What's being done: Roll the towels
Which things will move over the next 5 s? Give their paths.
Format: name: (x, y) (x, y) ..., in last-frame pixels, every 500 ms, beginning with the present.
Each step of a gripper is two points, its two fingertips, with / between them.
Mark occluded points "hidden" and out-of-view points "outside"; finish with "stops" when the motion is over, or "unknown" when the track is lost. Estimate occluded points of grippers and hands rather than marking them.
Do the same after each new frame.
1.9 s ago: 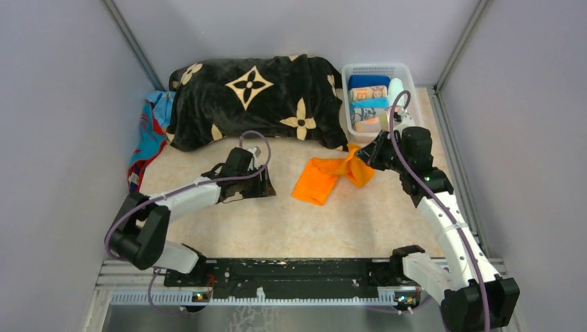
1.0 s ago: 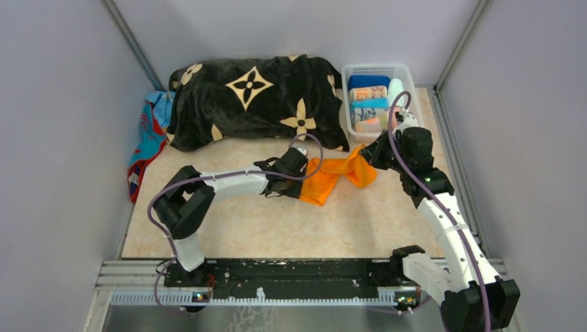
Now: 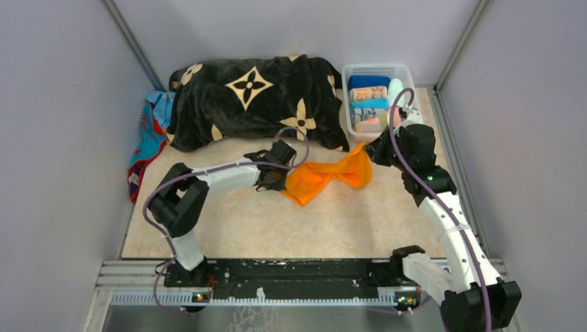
orange towel: (327, 174) (307, 150) (297, 184) (293, 201) (302, 177) (296, 184) (304, 206) (310, 199) (310, 191) (310, 191) (308, 185)
robot's left gripper: (278, 187)/(278, 187) (234, 141)/(234, 141) (210, 162)/(210, 162) (228, 174)/(228, 174) (231, 144)/(231, 144) (219, 155)/(219, 155) (230, 177)/(230, 177) (239, 170)/(239, 170) (240, 163)/(240, 163) (238, 164)/(238, 164) (233, 158)/(233, 158)
robot's right gripper: (366, 146)/(366, 146) (375, 129)/(375, 129) (378, 151)/(379, 151) (366, 173)/(366, 173) (366, 146)/(366, 146) (371, 157)/(372, 157) (372, 178)/(372, 178) (364, 165)/(365, 166) (364, 152)/(366, 155) (370, 152)/(370, 152) (368, 146)/(369, 146)

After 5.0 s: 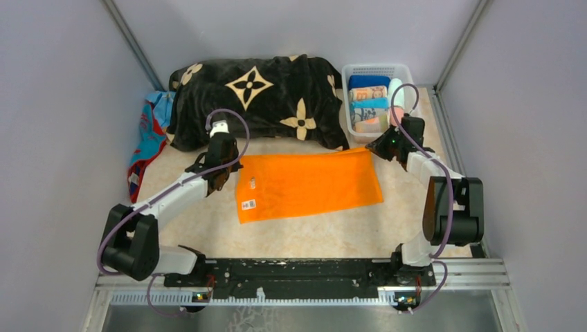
orange towel: (308, 184) (309, 189) (310, 192) (310, 195) (310, 196) (310, 196) (310, 196) (310, 197) (310, 198) stops
robot's left gripper: (233, 159)/(233, 159) (231, 171)/(231, 171) (236, 179)/(236, 179) (237, 195)/(237, 195) (233, 203)/(243, 199) (239, 206)/(247, 201) (239, 204)/(246, 200) (245, 203)/(245, 203) (237, 195)/(237, 195) (233, 198)/(233, 198) (235, 203)/(235, 203)
robot's right gripper: (368, 146)/(368, 147) (374, 156)/(374, 156) (377, 174)/(377, 174) (379, 183)/(379, 183) (376, 193)/(377, 193) (375, 194)/(375, 194) (375, 194)/(376, 195) (375, 195)/(376, 196) (378, 198)/(379, 199) (384, 194)/(384, 195) (386, 196)/(387, 196)

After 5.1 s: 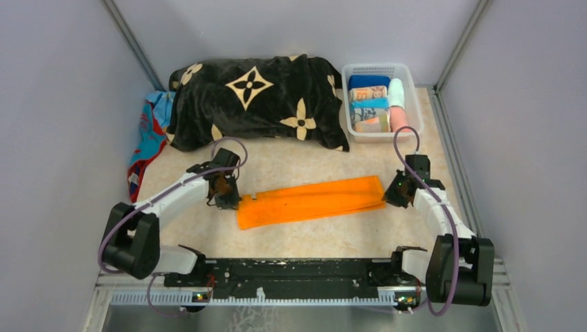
robot's left gripper: (236, 207)/(236, 207) (235, 209)/(236, 209) (228, 203)/(241, 199) (242, 206)/(251, 203) (234, 193)/(245, 190) (238, 185)/(253, 181) (239, 192)/(254, 188) stops
robot's right gripper: (385, 199)/(385, 199) (383, 201)/(385, 202) (374, 188)/(384, 193) (361, 181)/(370, 186) (367, 174)/(375, 181) (325, 181)/(335, 180) (298, 204)/(303, 196) (295, 204)/(296, 198) (296, 208)/(297, 201) stops

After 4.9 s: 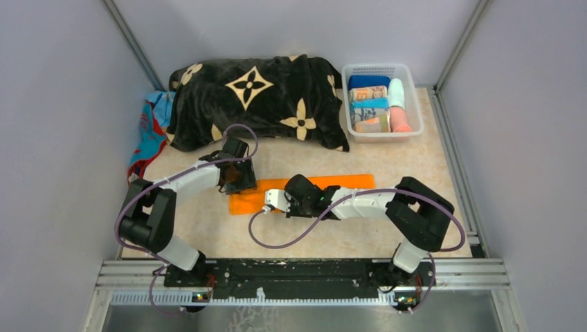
robot's left gripper: (239, 191)/(254, 187) (239, 191)/(254, 187) (239, 191)/(254, 187) (234, 190)/(252, 186) (237, 205)/(254, 200) (234, 211)/(251, 204) (228, 196)/(249, 189) (218, 188)/(242, 182) (220, 188)/(243, 182) (234, 196)/(255, 189) (245, 202)/(261, 195)
robot's right gripper: (298, 207)/(298, 205) (300, 207)/(300, 207) (299, 211)/(299, 211) (299, 208)/(302, 200) (337, 196)/(349, 195) (354, 197)/(365, 200) (362, 186)/(377, 188) (364, 195)/(374, 195) (366, 190)/(367, 190) (387, 177)/(387, 177) (317, 176)/(318, 176)

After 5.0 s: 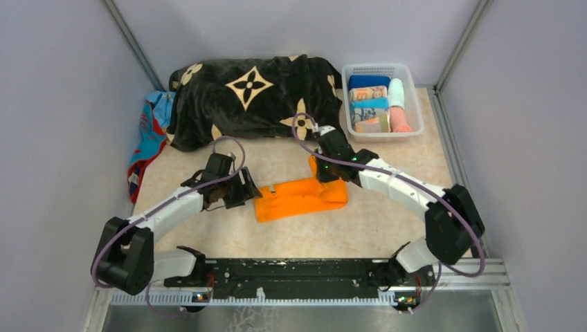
orange towel: (305, 195) (299, 197) (294, 199) stops
robot's left gripper: (245, 202)/(261, 195) (255, 203)/(260, 201) (257, 205)/(260, 204) (257, 206)/(259, 204) (252, 207)/(259, 203) (240, 211)/(250, 206) (243, 210)/(256, 203) (253, 210)/(261, 205) stops
robot's right gripper: (318, 176)/(319, 176) (278, 188)/(279, 188) (273, 198)/(273, 198) (266, 197)/(267, 197) (260, 203)/(267, 201) (284, 191)/(295, 189) (303, 192)/(315, 191) (316, 194)/(329, 193) (331, 196)/(334, 196) (312, 194)/(319, 193) (318, 201)/(324, 202)

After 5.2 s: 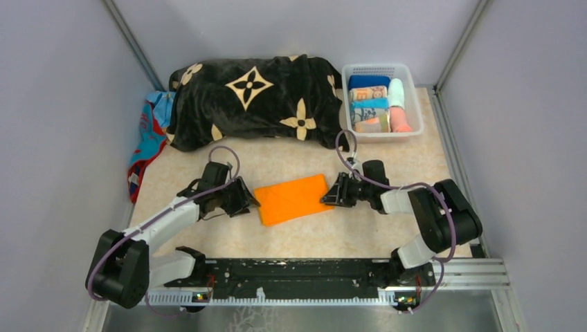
orange towel: (293, 199) (294, 200) (294, 201) (287, 196) (280, 191) (283, 193) (286, 195) (287, 195) (288, 194) (289, 189) (287, 186)
robot's left gripper: (250, 210)/(259, 204) (264, 190)/(270, 186) (262, 202)/(268, 199) (264, 171)/(277, 166) (251, 169)/(266, 165) (249, 181)/(261, 178) (269, 165)/(282, 162) (261, 169)/(276, 166) (271, 204)/(283, 202) (265, 185)/(281, 184) (239, 197)/(256, 190)
robot's right gripper: (321, 200)/(326, 201) (312, 171)/(318, 173) (314, 177)/(319, 180) (309, 199)/(316, 200) (307, 200)/(315, 197) (289, 217)/(295, 211) (269, 227)/(275, 221) (282, 219)/(289, 213) (287, 229)/(293, 224) (277, 220)/(285, 211) (273, 221)/(279, 210)

